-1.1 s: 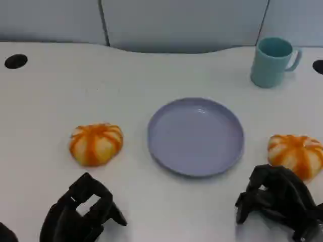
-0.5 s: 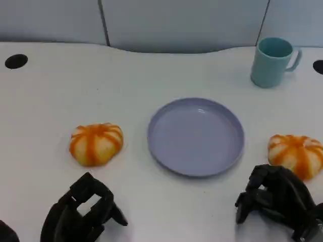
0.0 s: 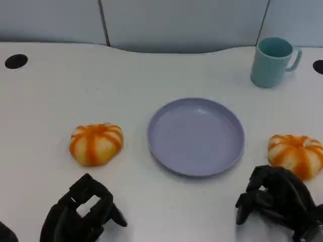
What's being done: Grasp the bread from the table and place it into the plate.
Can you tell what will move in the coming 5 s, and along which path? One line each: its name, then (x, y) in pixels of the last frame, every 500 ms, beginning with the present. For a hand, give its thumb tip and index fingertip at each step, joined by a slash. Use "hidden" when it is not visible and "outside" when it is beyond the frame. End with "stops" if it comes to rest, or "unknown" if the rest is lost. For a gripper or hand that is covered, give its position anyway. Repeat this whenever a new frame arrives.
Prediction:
orange-striped round bread: (96, 144) (96, 144) (96, 144) (96, 144) (96, 144) (96, 144) (96, 144) (96, 144) (96, 141) (95, 131) (116, 108)
left robot hand: (126, 225)/(110, 205) (118, 186)/(119, 170) (113, 175)/(125, 125) (105, 174)/(119, 112) (103, 171)/(113, 112) (106, 169)/(112, 115) (109, 166)/(113, 119) (110, 164)/(115, 121) (106, 160)/(115, 126) (105, 149)/(113, 120) (126, 125)/(135, 96)
right robot hand: (239, 223)/(249, 195) (234, 224)/(244, 196) (233, 225)/(243, 197) (235, 226)/(244, 197) (237, 226)/(246, 198) (237, 227)/(247, 199) (236, 229)/(246, 200) (237, 232)/(248, 203) (236, 233)/(247, 203) (235, 224)/(245, 195) (235, 221)/(245, 192)

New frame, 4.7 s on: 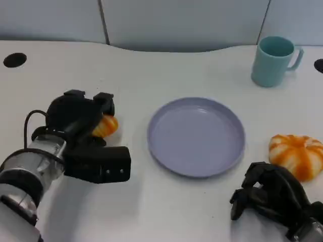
orange-striped round bread: (94, 125) (130, 96) (175, 103) (186, 118) (194, 139) (199, 149) stops
left robot hand: (104, 143)/(113, 114) (141, 113)/(150, 85) (182, 123)/(197, 96) (191, 137)/(208, 115) (191, 145)/(215, 112) (193, 142)/(213, 90) (175, 156)/(181, 104) (141, 185)/(132, 145) (118, 208)/(99, 177) (115, 215)/(95, 187) (117, 214)/(97, 188)
right robot hand: (234, 218)/(244, 191) (235, 222)/(246, 193) (236, 226)/(246, 197) (236, 228)/(245, 199) (234, 230)/(243, 200) (233, 231)/(243, 200) (234, 230)/(243, 200) (234, 230)/(243, 201) (235, 229)/(244, 199) (239, 225)/(248, 196) (241, 224)/(251, 195)

